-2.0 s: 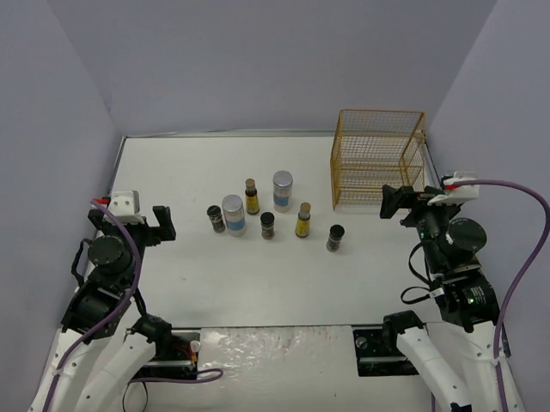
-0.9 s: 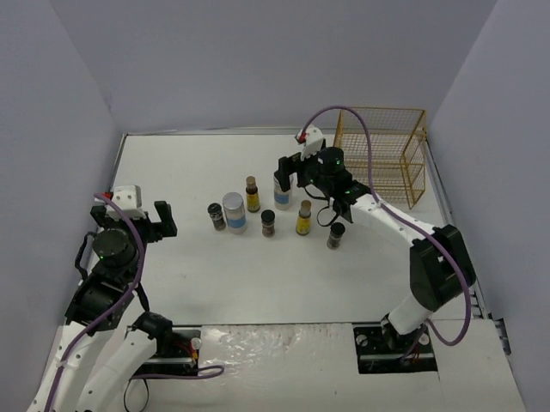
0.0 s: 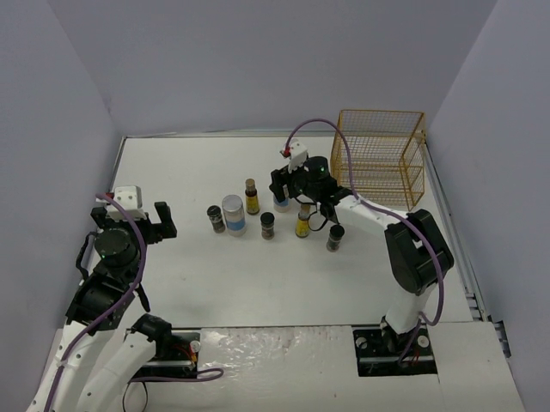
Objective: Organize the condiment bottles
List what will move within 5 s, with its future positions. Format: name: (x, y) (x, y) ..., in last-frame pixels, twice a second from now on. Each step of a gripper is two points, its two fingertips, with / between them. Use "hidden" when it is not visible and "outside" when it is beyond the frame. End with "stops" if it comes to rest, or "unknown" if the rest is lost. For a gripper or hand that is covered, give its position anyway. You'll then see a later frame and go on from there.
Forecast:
white jar with blue label: (283, 191) (282, 189) (316, 134) (395, 106) (400, 114) (394, 125) (391, 135) (393, 144) stops
right gripper: (278, 199)/(292, 195) (279, 193)/(293, 190) (314, 138)/(329, 137) (393, 105)/(408, 111) (397, 109)/(412, 115) (388, 124)/(404, 127) (386, 132)/(401, 136) (384, 137)/(404, 142) (383, 140)/(406, 145) (321, 174)/(342, 169) (257, 235)/(269, 218)

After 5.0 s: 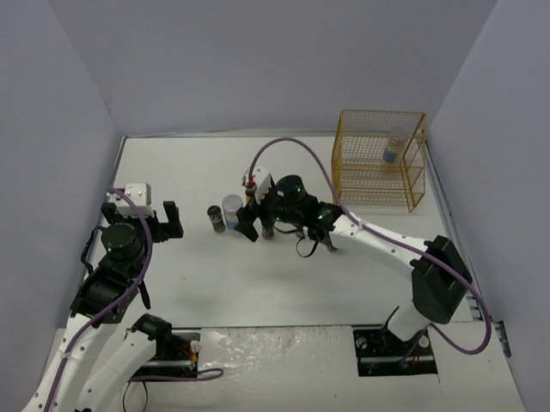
white jar with blue label: (234, 215) (234, 215) (234, 215) (237, 213) (286, 178) (334, 142) (376, 115) (376, 125) (376, 136) (374, 142) (371, 149)
right gripper: (253, 239)/(264, 221) (238, 238)/(251, 221) (232, 235)/(244, 217) (236, 227)/(246, 217) (282, 187)/(294, 181) (328, 147)/(343, 146) (368, 115)/(385, 118) (368, 125)/(385, 128) (368, 135)/(384, 138) (365, 141)/(382, 143) (362, 139)/(385, 143)

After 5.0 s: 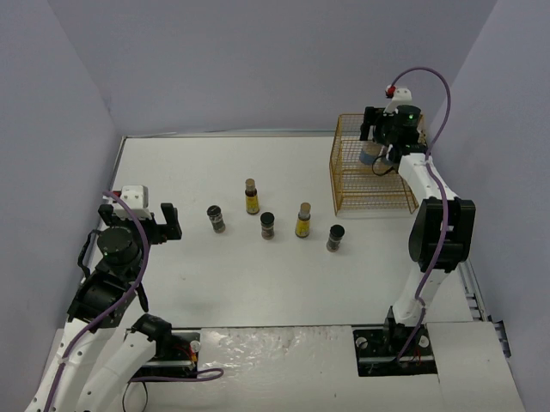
sauce bottle with yellow label: (303, 221) (303, 221) (303, 221) (303, 221) (303, 221) (304, 218) (318, 198) (371, 157) (395, 147) (386, 158) (383, 167)
right gripper: (362, 139)/(385, 143) (321, 167)/(343, 165) (299, 231)/(316, 222) (301, 236)/(317, 229) (303, 232)/(314, 227) (306, 224)/(313, 222) (318, 204)/(325, 203) (371, 165)/(377, 167) (393, 151)/(400, 154) (384, 159)/(391, 162) (381, 167)/(388, 170)

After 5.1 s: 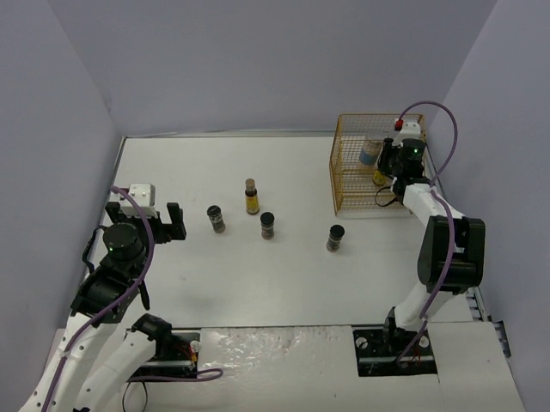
sauce bottle with yellow label: (252, 197) (252, 197) (252, 197) (252, 197) (252, 197) (252, 197) (261, 193) (345, 135) (370, 148) (367, 157) (364, 166)
right gripper: (381, 168)/(388, 171) (374, 170)/(391, 174) (356, 163)/(377, 165) (284, 192)/(303, 184) (250, 208)/(263, 199) (251, 201)/(258, 198) (259, 191)/(266, 189) (345, 142)/(353, 144) (369, 151)/(376, 154) (366, 158)/(373, 161) (360, 166)/(370, 169)

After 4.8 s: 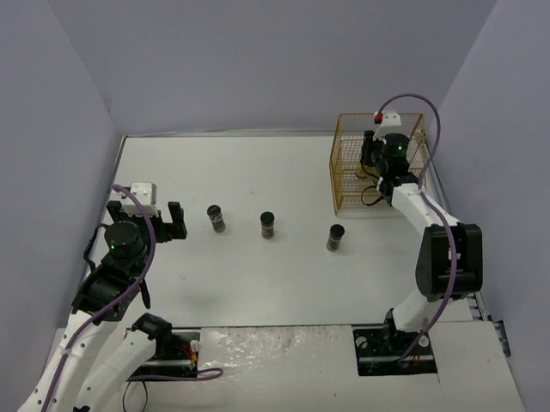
sauce bottle with yellow label: (364, 162) (363, 171) (363, 173) (363, 173) (363, 173) (363, 173) (363, 173) (363, 173) (363, 173) (363, 173) hidden
spice jar with black cap: (335, 238) (335, 238) (335, 238) (335, 238) (335, 238) (335, 238) (369, 203) (398, 178) (397, 188) (396, 186) hidden
left gripper: (112, 202)/(174, 202) (112, 202)/(174, 202) (113, 202)/(175, 202) (117, 200)/(177, 201) (124, 197)/(184, 200) (127, 197)/(186, 199) (125, 197)/(184, 200) (123, 197)/(182, 200) stops
right gripper: (363, 163)/(370, 166) (358, 170)/(370, 172) (353, 170)/(372, 173) (338, 209)/(359, 211) (330, 238)/(348, 239) (331, 240)/(344, 242) (363, 207)/(374, 210) (391, 180)/(402, 184) (390, 186)/(402, 190) (382, 184)/(405, 189) (315, 199)/(336, 194)

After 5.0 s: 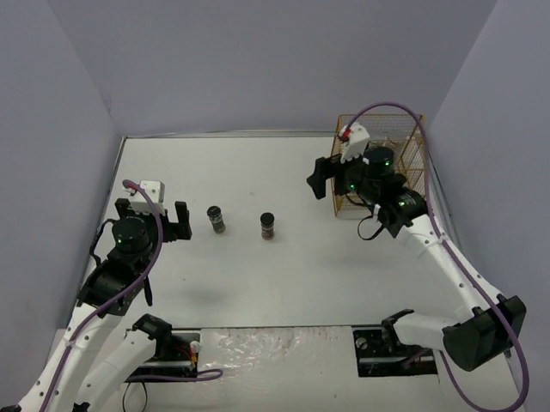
spice jar with black cap: (267, 226) (267, 226) (267, 226) hidden hidden (374, 186) (374, 186) (374, 186) (374, 186) (374, 186) hidden
spice jar with black cap: (217, 219) (217, 219) (217, 219) (217, 219) (217, 219) (217, 219) (217, 219) (217, 219) (217, 219) (220, 221) (282, 203)
right gripper: (318, 197)/(339, 192) (276, 224)/(292, 212) (265, 234)/(273, 227) (318, 198)/(328, 197) (356, 183)/(368, 186) (361, 189)/(375, 192) (348, 184)/(367, 186) (281, 208)/(297, 199) (230, 226)/(243, 211) (222, 229)/(230, 219) (281, 211)/(290, 208)

